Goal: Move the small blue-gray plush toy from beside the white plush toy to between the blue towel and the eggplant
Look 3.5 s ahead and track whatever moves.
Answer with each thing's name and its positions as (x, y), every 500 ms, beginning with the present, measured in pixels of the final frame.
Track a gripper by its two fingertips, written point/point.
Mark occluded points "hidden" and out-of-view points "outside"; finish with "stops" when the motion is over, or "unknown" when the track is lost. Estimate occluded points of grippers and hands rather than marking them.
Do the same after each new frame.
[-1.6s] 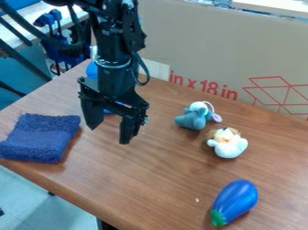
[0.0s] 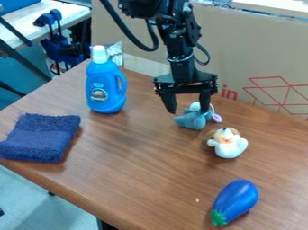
blue-gray plush toy: (196, 117) (195, 117) (191, 116) (186, 115) (163, 129) (116, 165) (113, 165) (114, 160)
black robot gripper: (173, 113)/(204, 113) (175, 123)/(205, 122) (172, 127)/(197, 127) (169, 131)/(190, 131) (144, 149)/(164, 149) (92, 183)/(114, 187) (87, 183)/(112, 187) (89, 156)/(126, 158)

